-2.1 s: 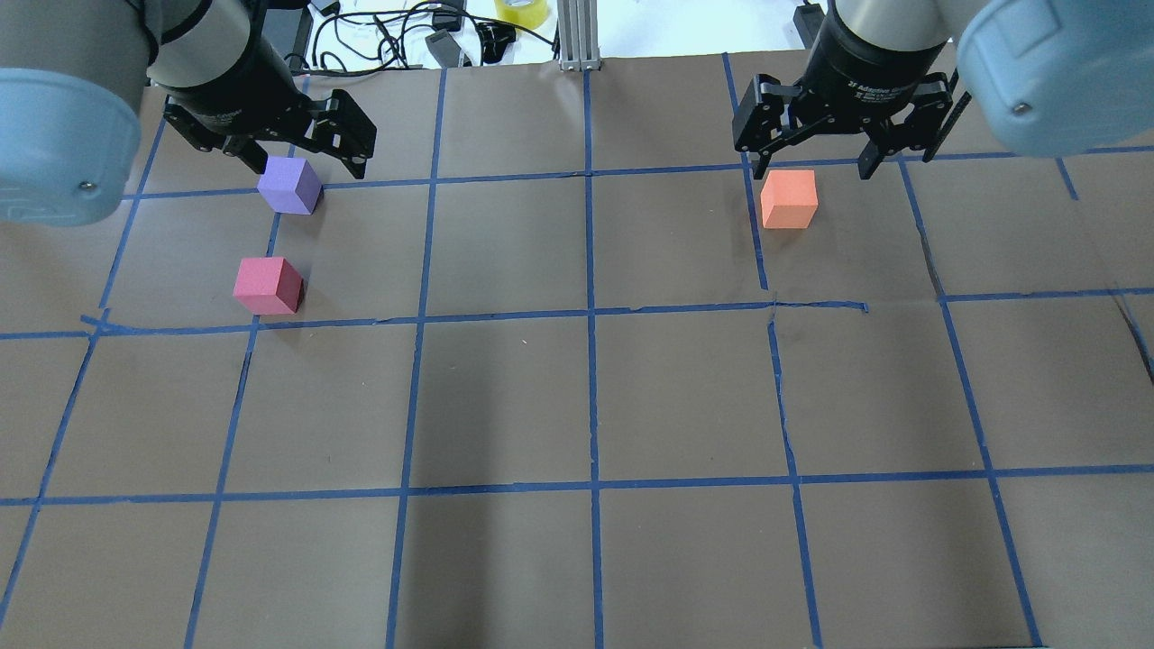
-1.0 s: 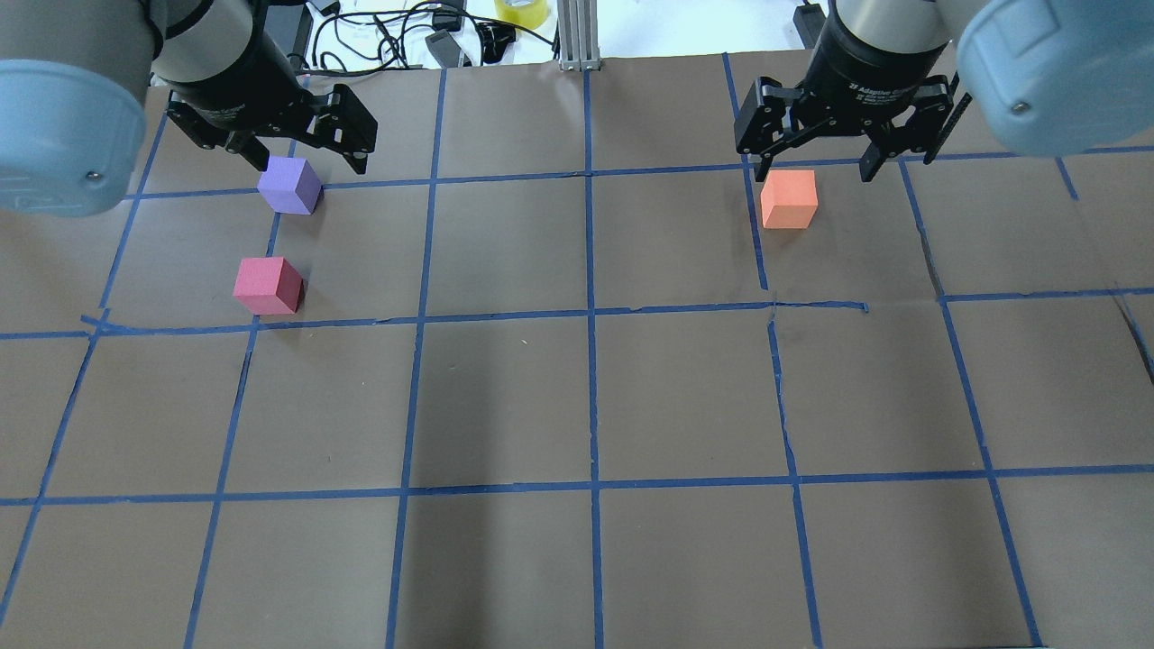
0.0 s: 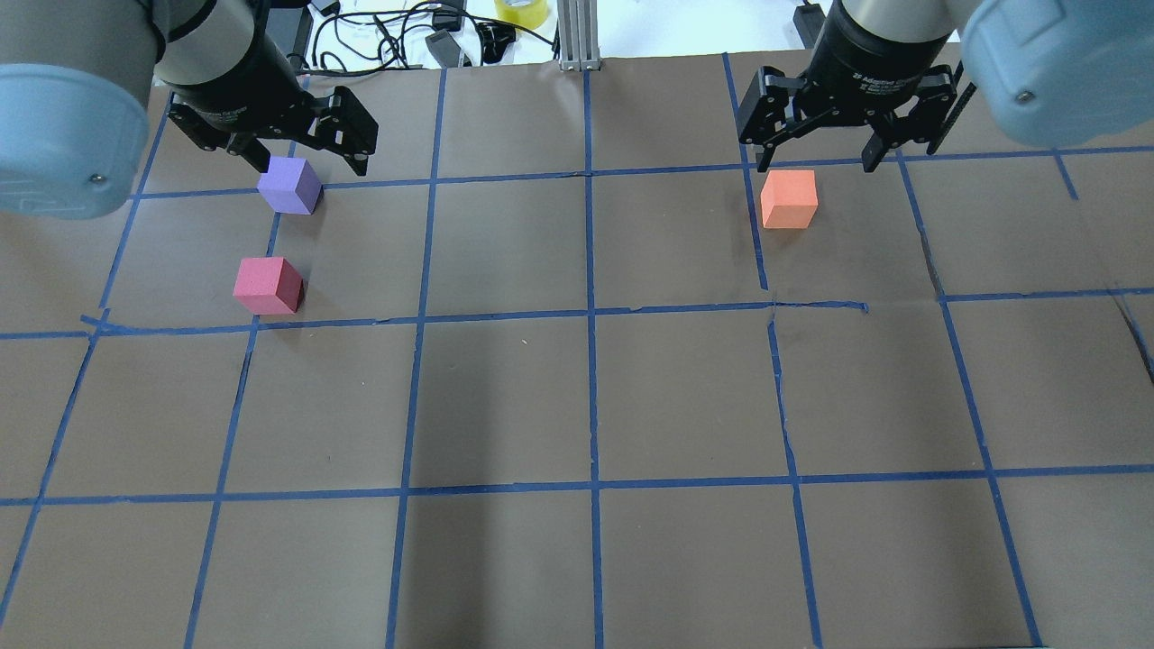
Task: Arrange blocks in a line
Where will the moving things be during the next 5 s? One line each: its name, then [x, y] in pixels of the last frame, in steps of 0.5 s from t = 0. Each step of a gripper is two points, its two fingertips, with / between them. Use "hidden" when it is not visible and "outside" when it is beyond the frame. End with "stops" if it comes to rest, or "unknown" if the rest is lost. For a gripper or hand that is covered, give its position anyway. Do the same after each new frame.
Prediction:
orange block: [788, 198] [788, 198] [788, 198] [788, 198] [787, 199] [786, 200] [786, 200] [777, 195] [715, 187] [636, 192] [585, 204]
robot's left gripper: [272, 166]/[361, 168] [274, 167]/[363, 168] [275, 168]/[363, 170] [275, 168]/[363, 169] [276, 168]/[364, 170] [276, 168]/[364, 170] [276, 168]/[365, 170] [275, 168]/[363, 170] [274, 169]/[362, 172] [249, 167]/[337, 166] [227, 165]/[315, 166]
robot's right gripper: [767, 161]/[864, 162] [797, 138]/[887, 143] [768, 154]/[839, 157] [756, 168]/[818, 171] [757, 181]/[816, 181] [761, 178]/[821, 178] [761, 189]/[817, 188] [766, 193]/[805, 193] [697, 178]/[735, 175] [600, 189]/[638, 188] [561, 201]/[599, 201]

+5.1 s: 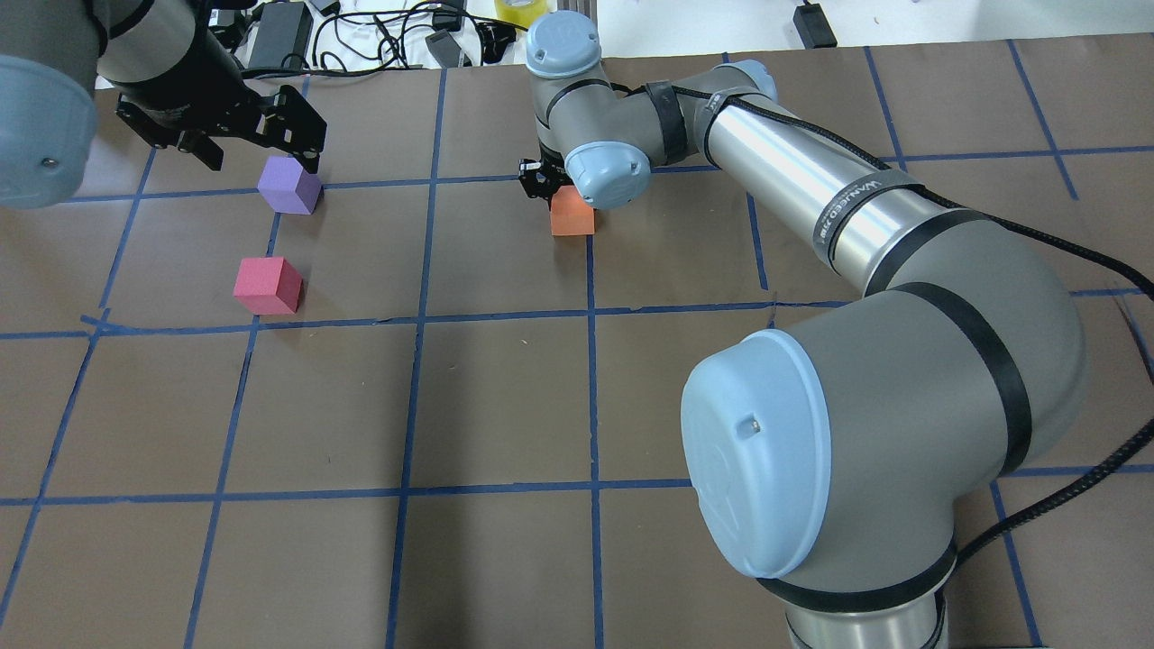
robot's left gripper: [225, 164]/[313, 166] [225, 164]/[312, 166] [226, 164]/[314, 165] [225, 158]/[313, 160] [228, 152]/[314, 154] [281, 148]/[364, 141] [403, 142]/[477, 131] [487, 144]/[554, 136] [518, 179]/[580, 173] [533, 197]/[592, 192] [544, 209]/[594, 204]
robot's right gripper: [559, 202]/[596, 202] [556, 204]/[593, 205] [556, 207]/[594, 208] [545, 190]/[604, 191] [583, 125]/[656, 127] [701, 101]/[795, 100] [738, 139]/[836, 137] [749, 141]/[835, 140] [753, 140]/[844, 140] stops

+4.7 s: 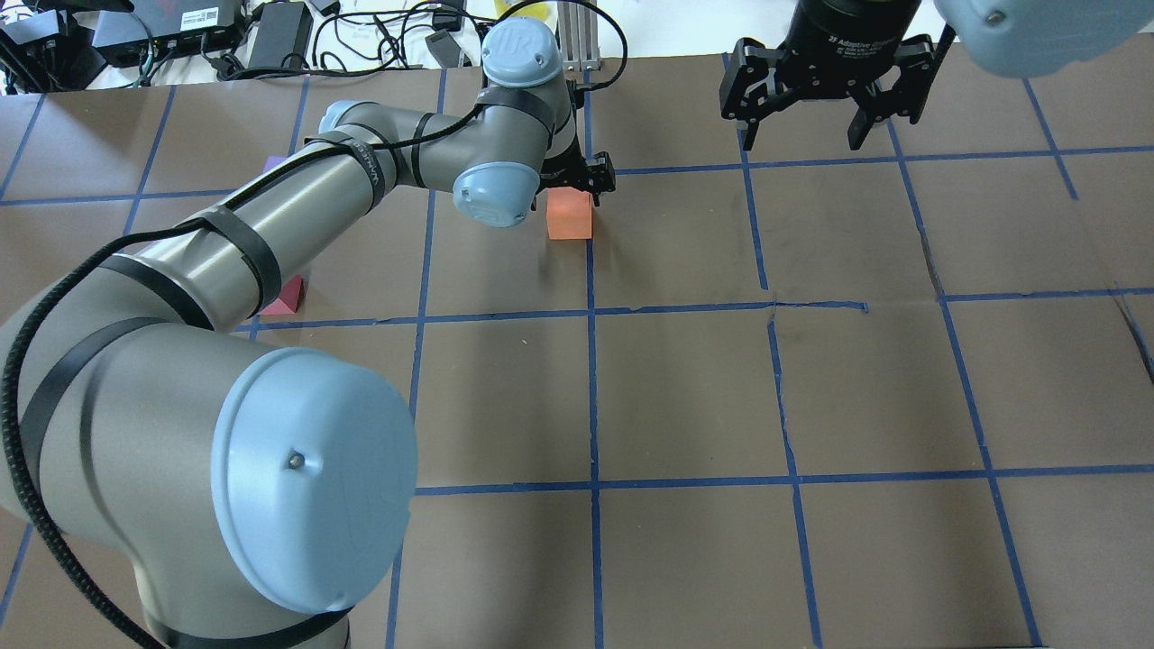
orange block: [570, 211] [570, 201] [532, 178] [436, 157] [341, 168] [279, 186] [262, 205] [268, 218] [273, 230] stops
robot's left gripper: [537, 204]/[595, 199] [554, 206]/[589, 201] [527, 172]/[563, 166] [419, 152]/[455, 145] [316, 167]/[352, 161] [265, 186]/[301, 183] [243, 206]/[278, 203] [251, 224]/[286, 221] [261, 232]/[295, 229] stops
robot's right gripper: [751, 141]/[849, 141] [750, 142]/[848, 142] [750, 142]/[848, 142] [750, 143]/[847, 143] [749, 143]/[847, 143] [752, 143]/[839, 143] [748, 142]/[845, 142] [748, 141]/[845, 141] [748, 141]/[845, 141] [763, 134]/[860, 136] [799, 128]/[887, 133]

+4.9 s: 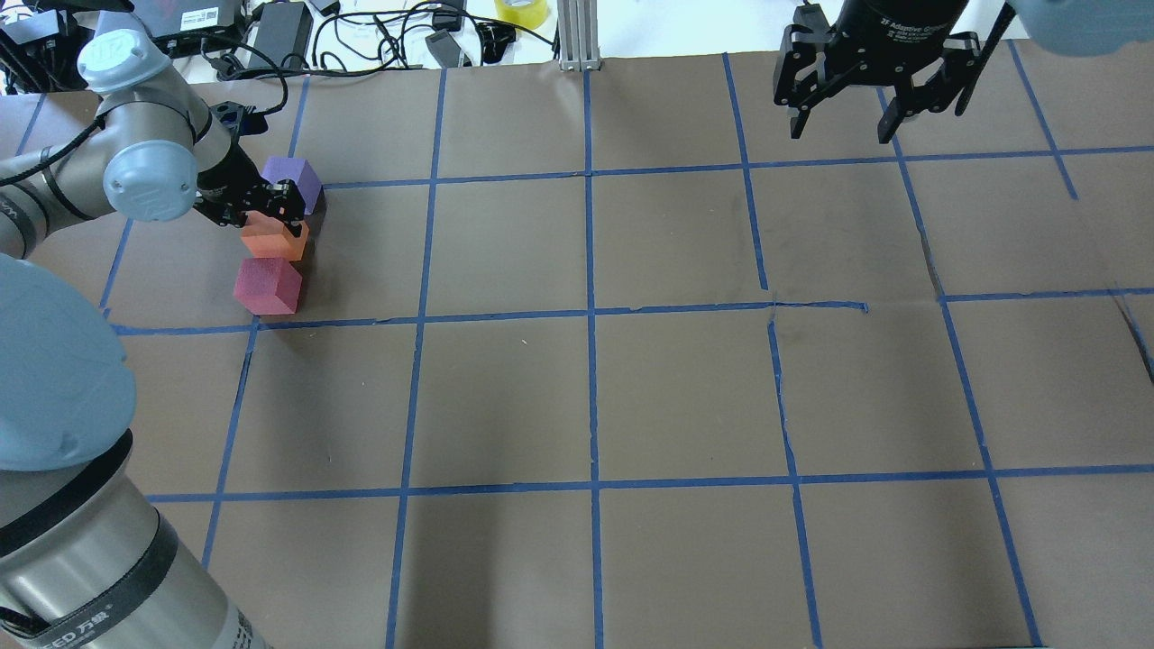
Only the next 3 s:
robot's left gripper: [264, 235]/[298, 233] [267, 242]/[301, 239] [256, 235]/[302, 232] [249, 204]/[309, 202] [264, 169]/[335, 169] [297, 160]/[385, 158] [278, 188]/[373, 188]

